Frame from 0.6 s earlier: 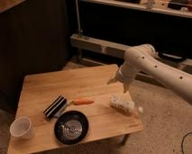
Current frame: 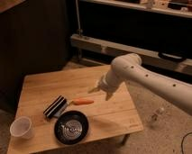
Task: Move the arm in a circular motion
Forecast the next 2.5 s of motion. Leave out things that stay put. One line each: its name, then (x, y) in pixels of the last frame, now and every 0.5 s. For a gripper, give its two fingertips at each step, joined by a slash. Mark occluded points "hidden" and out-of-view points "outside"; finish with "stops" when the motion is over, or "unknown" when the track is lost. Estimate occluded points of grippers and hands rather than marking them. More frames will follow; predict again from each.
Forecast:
clear plastic bottle: (157, 115) hidden hidden (179, 136) (183, 134) hidden
robot's right gripper: (101, 98)/(84, 92) (73, 96)/(54, 93) (52, 90)/(32, 88) (56, 81)/(37, 78) (76, 81)/(59, 76) (95, 89)/(79, 81)

